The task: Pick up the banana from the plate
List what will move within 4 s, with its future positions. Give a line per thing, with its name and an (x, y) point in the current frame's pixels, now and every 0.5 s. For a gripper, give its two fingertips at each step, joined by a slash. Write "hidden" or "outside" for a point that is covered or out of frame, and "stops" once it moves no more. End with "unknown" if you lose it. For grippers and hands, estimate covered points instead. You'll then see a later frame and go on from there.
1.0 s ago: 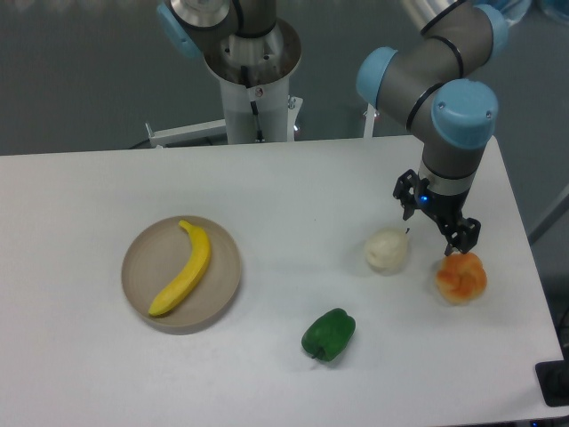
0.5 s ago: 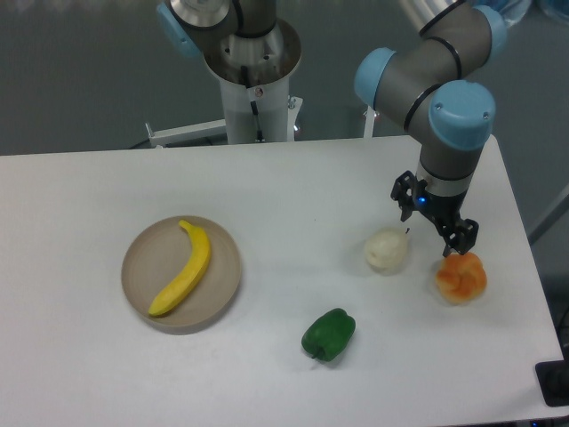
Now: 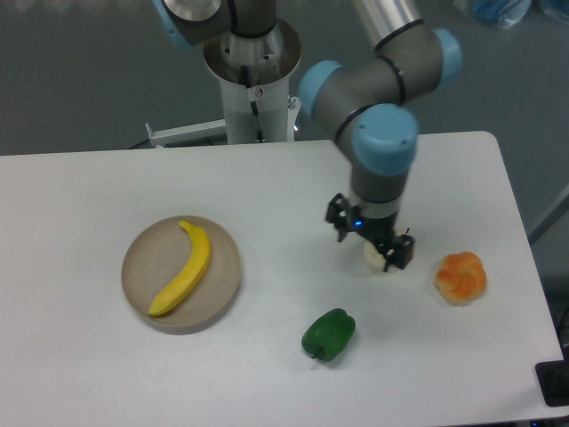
yellow banana: (187, 270) (187, 270) (187, 270) (187, 270) (191, 272) (225, 268) (329, 247) (409, 221) (420, 222)
gripper: (393, 264)/(350, 237) (308, 276)/(264, 254) (245, 276)/(203, 258) (213, 281)/(174, 262) (196, 274)/(193, 273) (221, 271)/(219, 270) (343, 248)/(342, 247) (424, 216)/(423, 215) (424, 229)/(424, 229)

